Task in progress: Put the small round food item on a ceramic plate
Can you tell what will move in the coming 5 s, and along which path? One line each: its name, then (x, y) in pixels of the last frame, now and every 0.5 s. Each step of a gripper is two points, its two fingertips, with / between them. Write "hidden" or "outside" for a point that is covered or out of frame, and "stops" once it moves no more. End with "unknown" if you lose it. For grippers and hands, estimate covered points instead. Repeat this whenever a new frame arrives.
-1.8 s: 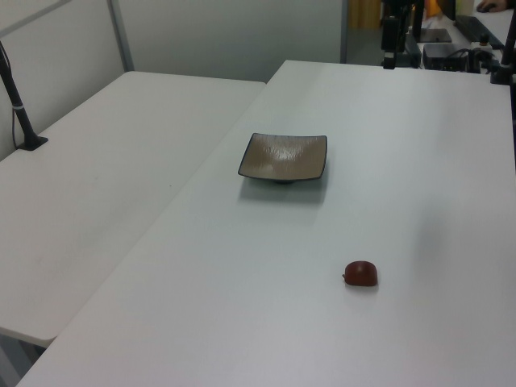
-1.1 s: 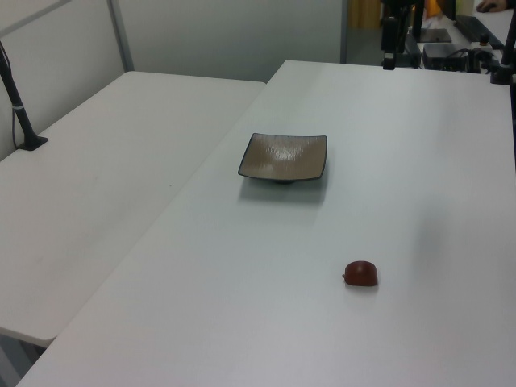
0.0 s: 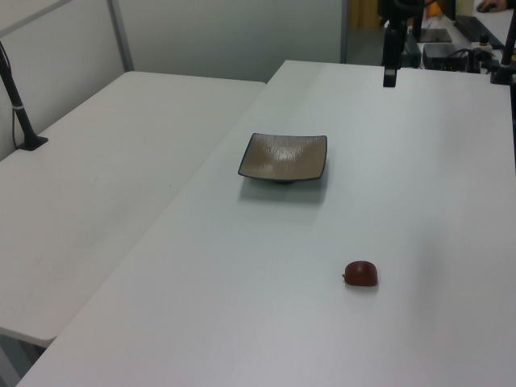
small dark red round food item: (360, 273) (360, 273) (360, 273) (360, 273) (360, 273) (360, 273) (360, 273) (360, 273) (361, 270) (358, 254) (362, 190)
gripper: (395, 69)/(390, 86) (401, 96)/(397, 117) (383, 139)/(380, 163) (368, 185)/(361, 212) (361, 219)/(353, 247) (362, 238)/(355, 267) (361, 248)/(355, 277) (362, 257)/(357, 284) (361, 267)/(359, 280) (357, 264)/(356, 268) (359, 200)/(359, 203)

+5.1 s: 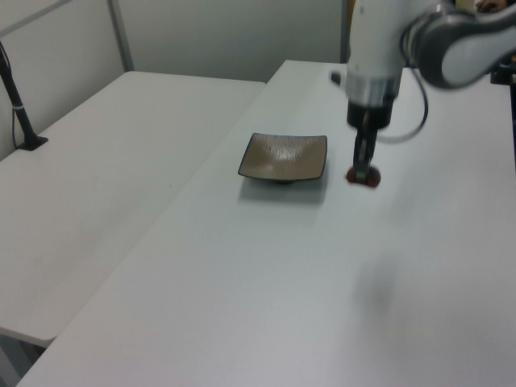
small dark red round food item: (364, 176) (373, 123) (364, 97) (328, 96) (296, 115) (288, 137) (284, 157) (281, 160) stops
gripper: (361, 184)/(360, 187) (374, 117)/(374, 119) (368, 104)/(368, 106) (326, 96)/(326, 98) (295, 118)/(295, 120) (287, 139)/(287, 141) (284, 159)/(283, 162) (282, 158)/(279, 168) (282, 147)/(276, 165) (301, 104)/(296, 121) (378, 43)/(377, 55)

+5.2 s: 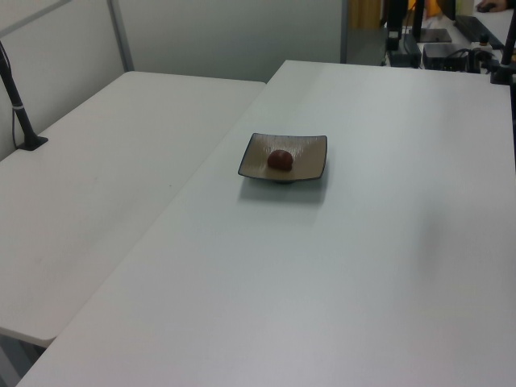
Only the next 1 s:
gripper: (396, 40)/(392, 51) (395, 55)/(388, 67) (391, 57)/(385, 69)

